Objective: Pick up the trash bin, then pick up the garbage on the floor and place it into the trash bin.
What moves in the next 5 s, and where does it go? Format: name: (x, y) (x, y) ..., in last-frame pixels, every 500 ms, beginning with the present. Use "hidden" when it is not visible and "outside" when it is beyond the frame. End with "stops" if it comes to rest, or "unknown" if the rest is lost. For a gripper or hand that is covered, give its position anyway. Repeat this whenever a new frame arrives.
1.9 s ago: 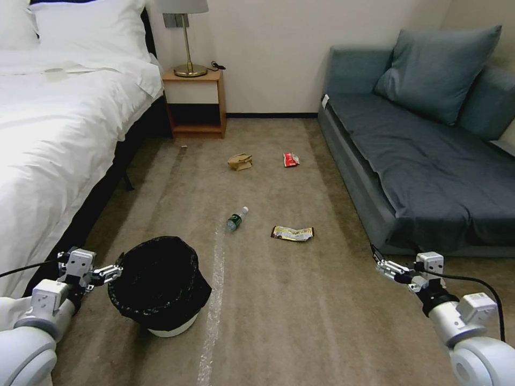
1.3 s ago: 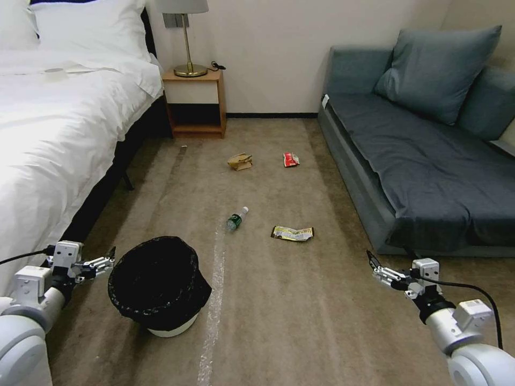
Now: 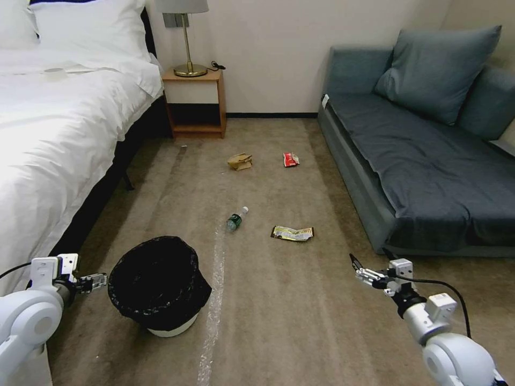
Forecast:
trash bin with black liner: (159, 285) (159, 285) (159, 285) (160, 281) (160, 271) (150, 265) (136, 271) (129, 263) stops
robot's left gripper: (83, 279) (103, 272) (117, 267) (123, 273) (121, 266) (110, 257) (105, 251) (100, 243) (93, 241) stops
robot's right gripper: (371, 257) (363, 257) (358, 258) (359, 254) (360, 254) (364, 254) (349, 261) (350, 260) (348, 258) (347, 260) (347, 263)

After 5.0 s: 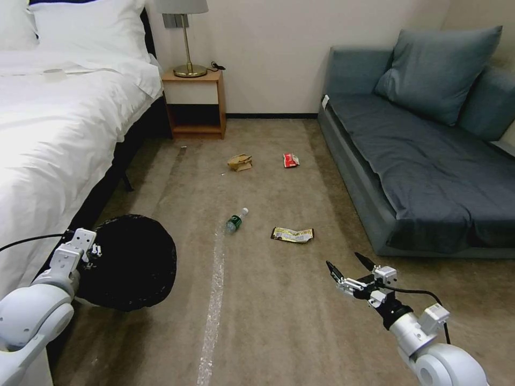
trash bin with black liner: (126, 263) (124, 262) (127, 266) (127, 265) (126, 264) (126, 263) (124, 260) (122, 259) (132, 268) (143, 272) (145, 269)
yellow snack wrapper: (292, 236) (294, 243) (295, 250) (297, 261) (299, 274) (302, 290) (306, 310) (308, 321) stops
plastic bottle with green label: (236, 221) (235, 228) (235, 235) (234, 245) (234, 256) (234, 270) (233, 288) (233, 298) stops
robot's left gripper: (92, 241) (90, 240) (95, 245) (94, 244) (93, 242) (95, 242) (92, 241) (87, 235) (100, 246) (111, 251) (115, 251)
robot's right gripper: (347, 263) (346, 264) (346, 265) (344, 264) (341, 263) (337, 264) (333, 264) (324, 268) (316, 304) (300, 328) (302, 319)

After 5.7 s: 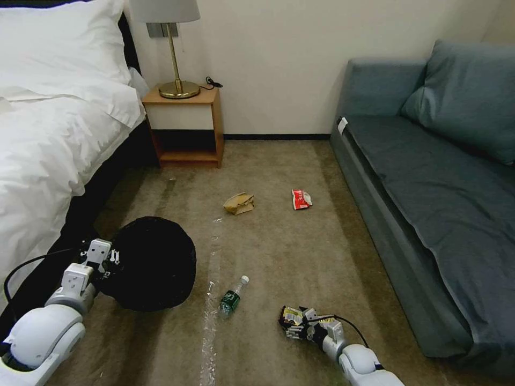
trash bin with black liner: (147, 264) (146, 261) (151, 261) (162, 261) (172, 258) (182, 255) (179, 253) (173, 251) (164, 250) (154, 247) (148, 244)
yellow snack wrapper: (308, 321) (306, 322) (301, 313) (279, 285) (234, 251) (189, 217) (171, 232) (159, 261) (147, 271) (138, 268) (131, 266)
robot's left gripper: (114, 245) (110, 240) (113, 242) (131, 244) (149, 241) (152, 237) (142, 237) (137, 237) (126, 237) (116, 232) (108, 231)
robot's right gripper: (293, 319) (293, 320) (292, 321) (283, 279) (245, 237) (187, 217) (163, 217) (160, 223) (201, 197) (232, 218) (241, 259)

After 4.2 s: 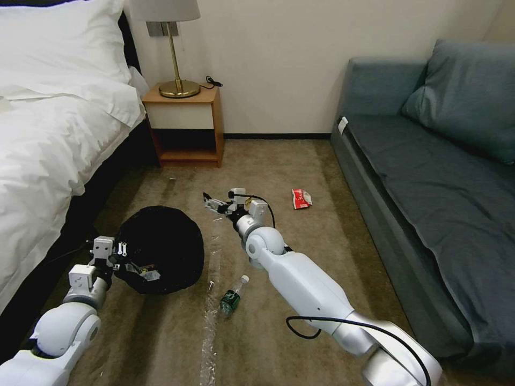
trash bin with black liner: (159, 250) (150, 244) (146, 244) (143, 244) (144, 246) (146, 248) (147, 245) stops
yellow snack wrapper: (142, 271) (134, 266) (129, 266) (127, 266) (128, 268) (131, 270) (133, 267) stops
plastic bottle with green label: (233, 298) (233, 298) (233, 298) (232, 297) (230, 295) (226, 288) (224, 286) (233, 283) (236, 281) stops
robot's left gripper: (122, 237) (112, 231) (106, 229) (105, 231) (106, 233) (110, 234) (109, 235) (111, 232) stops
robot's right gripper: (219, 197) (237, 233) (245, 275) (243, 295) (230, 298) (221, 299) (224, 296) (236, 293) (249, 295) (247, 293) (240, 283)

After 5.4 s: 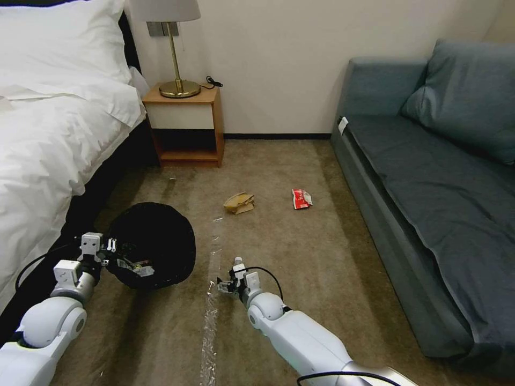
trash bin with black liner: (150, 246) (148, 244) (155, 240) (162, 235) (169, 230) (172, 227) (171, 227) (172, 227) (169, 227) (160, 224) (157, 222)
yellow snack wrapper: (136, 268) (134, 266) (142, 261) (150, 256) (157, 251) (160, 249) (160, 249) (161, 249) (160, 249) (154, 247) (151, 246)
plastic bottle with green label: (238, 280) (231, 279) (233, 278) (242, 239) (251, 200) (231, 193) (190, 208) (175, 226) (169, 235) (159, 234) (156, 232)
robot's left gripper: (113, 233) (111, 233) (119, 228) (118, 230) (126, 222) (137, 216) (133, 216) (135, 218) (133, 219) (117, 215) (117, 215)
robot's right gripper: (231, 276) (235, 283) (235, 285) (236, 280) (259, 230) (231, 183) (183, 217) (185, 232) (195, 222) (258, 192) (303, 218)

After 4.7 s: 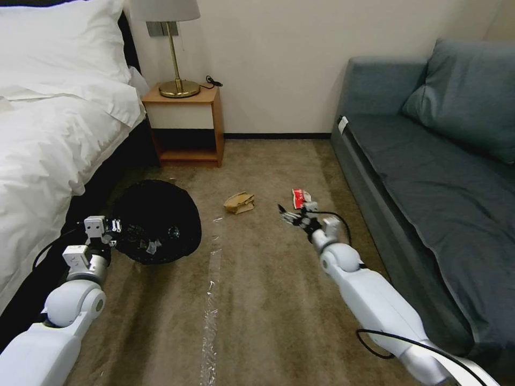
trash bin with black liner: (156, 222) (158, 222) (160, 223) (161, 223) (161, 224) (158, 224) (156, 224) (158, 227) (162, 230) (168, 235) (176, 242)
yellow snack wrapper: (150, 245) (151, 246) (153, 246) (153, 247) (153, 247) (150, 247) (148, 247) (150, 249) (154, 252) (160, 257) (169, 263)
plastic bottle with green label: (154, 232) (157, 232) (159, 233) (159, 234) (159, 234) (156, 235) (154, 235) (155, 237) (159, 240) (165, 245) (174, 252)
robot's left gripper: (116, 214) (118, 214) (120, 215) (121, 215) (121, 216) (117, 214) (117, 216) (118, 217) (123, 221) (128, 225) (141, 234)
robot's right gripper: (283, 199) (304, 224) (306, 228) (307, 232) (306, 233) (301, 234) (301, 234) (301, 236) (306, 241) (323, 258) (330, 281)

